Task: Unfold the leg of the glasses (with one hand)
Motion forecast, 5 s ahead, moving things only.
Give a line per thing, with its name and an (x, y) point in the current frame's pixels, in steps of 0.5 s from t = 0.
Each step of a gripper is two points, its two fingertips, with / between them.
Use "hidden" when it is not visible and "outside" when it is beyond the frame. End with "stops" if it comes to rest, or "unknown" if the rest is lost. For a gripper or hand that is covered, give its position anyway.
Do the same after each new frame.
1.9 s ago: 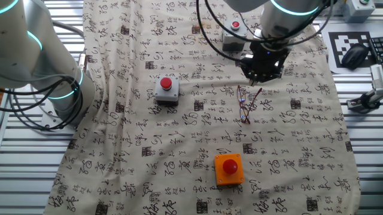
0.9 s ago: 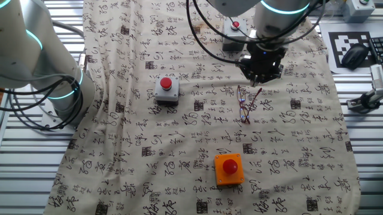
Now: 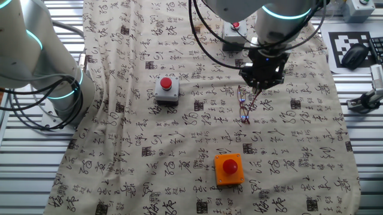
gripper: (255, 93)/(255, 93) (254, 99)/(254, 99) (254, 101)/(254, 101) (253, 100)/(253, 100) (251, 102)/(251, 102) (251, 102)/(251, 102) (252, 104)/(252, 104) (250, 106)/(250, 106) (250, 104)/(250, 104) (256, 101)/(256, 101) (262, 105)/(262, 105)

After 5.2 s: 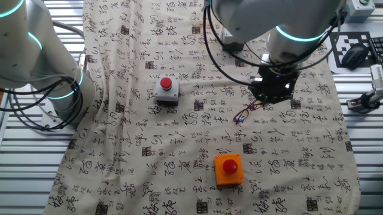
gripper: (263, 106)/(263, 106) (258, 109)/(258, 109) (252, 109)/(252, 109) (249, 108)/(249, 108) (248, 108)/(248, 108) (250, 104)/(252, 105) (246, 100)/(257, 104) (243, 94)/(254, 100) (243, 92)/(253, 99) (245, 93)/(254, 102) (251, 102)/(260, 111)

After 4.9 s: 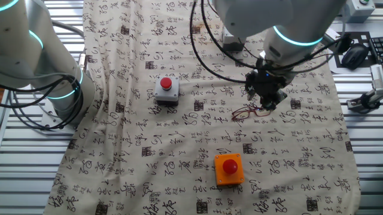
gripper: (251, 101)/(260, 110) (254, 103)/(263, 112) (252, 102)/(261, 111) (253, 104)/(262, 113) (253, 104)/(262, 113) (253, 104)/(261, 113) (253, 105)/(261, 114) (254, 107)/(258, 112) (252, 104)/(256, 109) (250, 101)/(252, 104) (251, 102)/(252, 103)

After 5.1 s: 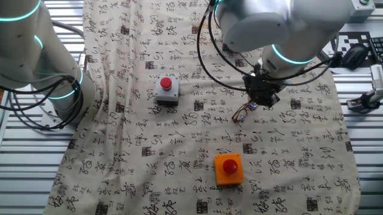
gripper: (251, 102)/(251, 102) (251, 101)/(251, 101) (250, 100)/(251, 100) (249, 99)/(250, 99) (249, 98)/(249, 98) (249, 97)/(249, 97) (249, 97)/(249, 97) (249, 96)/(249, 96) (249, 95)/(250, 95) (250, 96)/(250, 96) (247, 93)/(253, 99)

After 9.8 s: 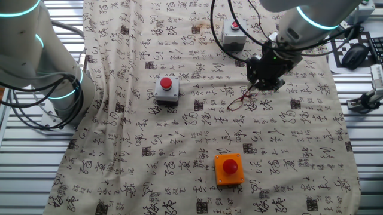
gripper: (250, 90)/(250, 90) (249, 89)/(250, 89) (250, 89)/(250, 89) (250, 89)/(251, 89) (251, 88)/(251, 88) (250, 88)/(251, 89) (247, 84)/(255, 92) (247, 85)/(261, 98) (246, 93)/(255, 101) (247, 93)/(255, 100) (253, 94)/(253, 95)

